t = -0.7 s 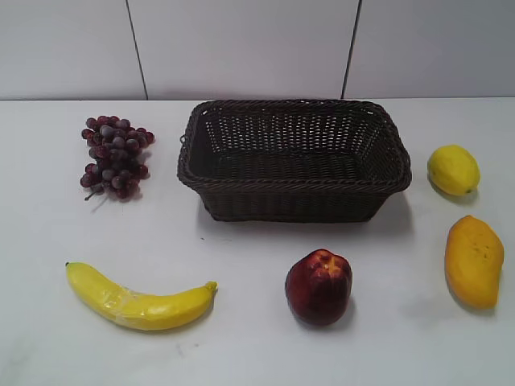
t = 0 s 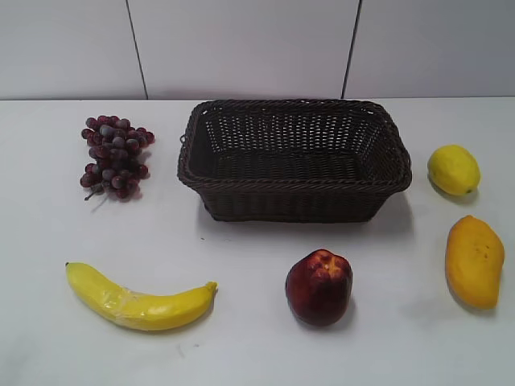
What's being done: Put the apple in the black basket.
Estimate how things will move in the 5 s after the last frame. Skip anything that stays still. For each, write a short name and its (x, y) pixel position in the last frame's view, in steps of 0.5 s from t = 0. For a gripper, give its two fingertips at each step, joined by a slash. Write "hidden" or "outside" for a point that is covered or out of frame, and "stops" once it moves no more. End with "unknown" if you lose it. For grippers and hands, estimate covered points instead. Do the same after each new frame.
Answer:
dark red apple: (319, 287) (319, 287) (319, 287) (319, 287) (318, 287) (318, 287) (317, 286) (317, 286) (317, 283) (325, 252) (315, 128)
robot's right gripper: outside outside outside outside (359, 237)/(416, 223) (295, 277)/(348, 263) (302, 263)/(354, 250) (298, 282)/(348, 268) (300, 281)/(347, 268) (313, 254)/(361, 236) (297, 100)/(342, 80)

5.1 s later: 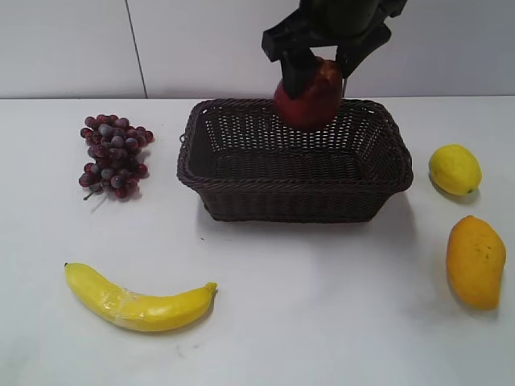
dark red apple: (308, 93) (303, 142) (299, 154) stops
robot's right gripper: (296, 90)/(338, 73) (290, 139)/(323, 123) (287, 161)/(319, 143) (278, 119)/(317, 101) (405, 35)/(453, 29) (507, 102)/outside outside outside stops

